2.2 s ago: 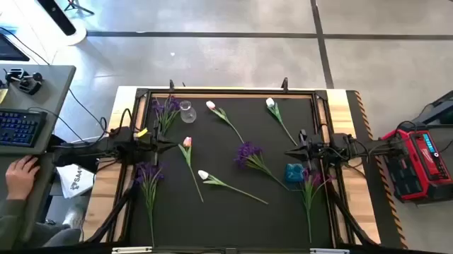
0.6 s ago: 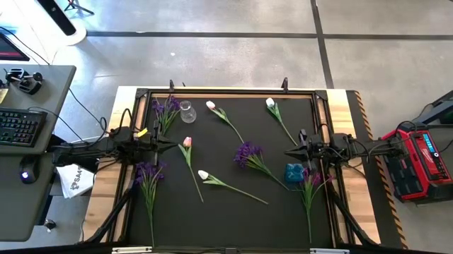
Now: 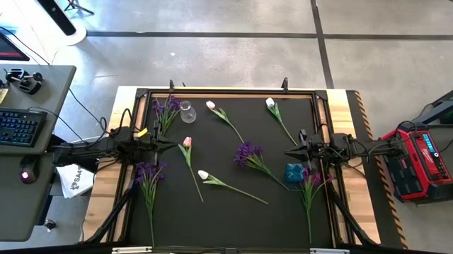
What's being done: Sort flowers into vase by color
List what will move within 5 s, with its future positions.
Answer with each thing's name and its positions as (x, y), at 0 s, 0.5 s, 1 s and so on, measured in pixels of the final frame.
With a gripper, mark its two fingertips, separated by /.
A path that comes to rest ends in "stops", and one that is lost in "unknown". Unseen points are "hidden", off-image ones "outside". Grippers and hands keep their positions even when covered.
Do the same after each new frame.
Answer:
right gripper: (285, 152)/(285, 154) (285, 152)/(285, 154) (285, 152)/(285, 154) (285, 152)/(285, 154) (285, 146)/(284, 148) (285, 136)/(284, 139) (285, 126)/(283, 129) (283, 124)/(279, 130) (281, 121)/(275, 130) stops

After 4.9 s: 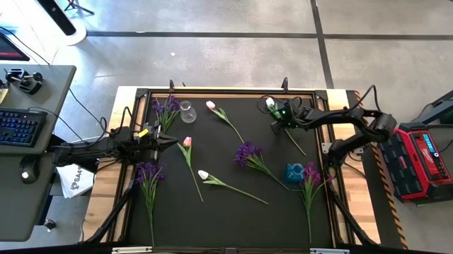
white tulip: (282, 123) (279, 121) (273, 111) (275, 108) (285, 127) (294, 145) (297, 155) (300, 165) (298, 164) (293, 161) (290, 157)
right gripper: (282, 121)/(275, 128) (278, 121)/(275, 124) (273, 112)/(271, 114) (274, 110)/(272, 112) (284, 128)/(282, 130) (292, 145)/(291, 147) (295, 155)/(294, 157) (298, 165)/(297, 167) (295, 164)/(294, 167) (291, 161)/(290, 164) (291, 158)/(289, 160)

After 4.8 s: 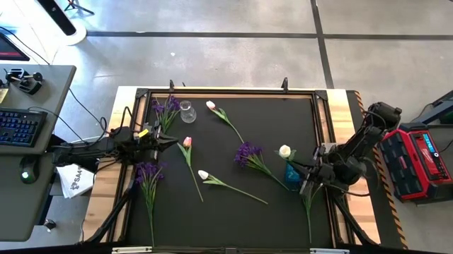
white tulip: (290, 159) (290, 153) (289, 156) (290, 156) (294, 151) stops
left gripper: (179, 139)/(179, 140) (179, 139)/(179, 140) (179, 139)/(179, 140) (179, 139)/(179, 140) (179, 139)/(179, 140) (179, 139)/(179, 140) (179, 139)/(179, 140) (180, 137)/(180, 139) (179, 136)/(179, 137) (176, 130)/(177, 132) (170, 118)/(173, 121)
right gripper: (289, 160)/(287, 162) (294, 155)/(291, 157) (293, 152)/(288, 158) (295, 148)/(289, 158) (299, 146)/(294, 157) (300, 157)/(296, 169) (283, 182)/(284, 197) (258, 168)/(256, 183) (256, 113)/(255, 125) (265, 89)/(264, 96) (260, 107)/(259, 113)

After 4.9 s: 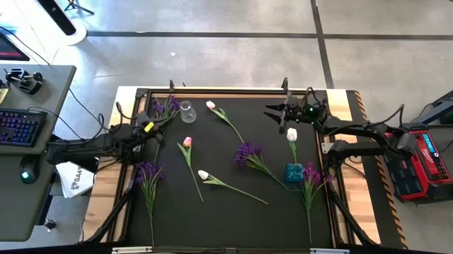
purple flower bunch: (164, 119) (164, 119) (164, 119) (164, 119) (164, 119) (165, 98) (165, 75) (169, 69) (174, 71) (178, 73) (184, 76)
left gripper: (171, 116)/(174, 119) (163, 124)/(170, 128) (160, 129)/(168, 133) (160, 132)/(166, 135) (161, 135)/(165, 137) (161, 117)/(164, 118) (162, 97)/(165, 98) (171, 90)/(173, 93) (176, 90)/(178, 93) (180, 89)/(182, 92) (183, 89)/(185, 93)
right gripper: (265, 107)/(263, 112) (242, 108)/(241, 114) (231, 114)/(230, 121) (227, 124)/(227, 132) (223, 135)/(224, 142) (222, 140)/(223, 147) (220, 144)/(222, 152) (219, 150)/(221, 158) stops

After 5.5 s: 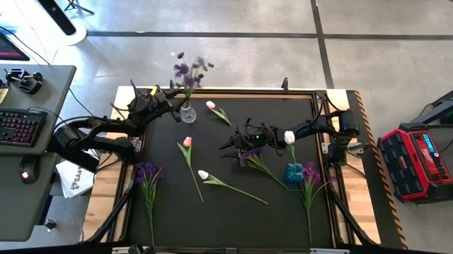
white tulip: (292, 153) (292, 153) (292, 153) (292, 153) (292, 153) (292, 153) (292, 153) (292, 153) (292, 153) (292, 158) (292, 167)
pink tulip: (225, 119) (225, 119) (225, 119) (225, 119) (225, 119) (225, 119) (225, 119) (241, 109) (260, 97) (277, 102) (292, 118)
left gripper: (183, 88)/(189, 97) (177, 90)/(184, 99) (171, 92)/(179, 101) (170, 112)/(180, 117) (179, 137)/(188, 139) (182, 146)/(192, 146) stops
right gripper: (218, 149)/(220, 157) (218, 149)/(220, 157) (218, 149)/(220, 157) (220, 141)/(222, 149) (229, 129)/(228, 138) (232, 126)/(228, 133) (233, 127)/(230, 130) (247, 116)/(245, 118) (264, 101)/(263, 103) (279, 105)/(277, 107) (292, 122)/(290, 124)

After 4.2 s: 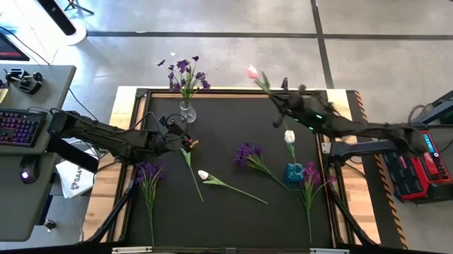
white tulip: (292, 153) (292, 162) (292, 171) stops
pink tulip: (268, 92) (283, 108) (298, 125) (304, 140) (295, 150) (288, 149) (285, 143) (283, 140) (283, 141) (284, 143) (290, 143)
right gripper: (271, 95)/(270, 97) (284, 112)/(283, 114) (297, 129)/(296, 131) (302, 143)/(300, 145) (295, 151)/(293, 153) (290, 150)/(289, 154) (288, 146)/(287, 154) (288, 142)/(288, 152) (288, 143)/(286, 151) (283, 145)/(281, 151) (288, 145)/(286, 148)

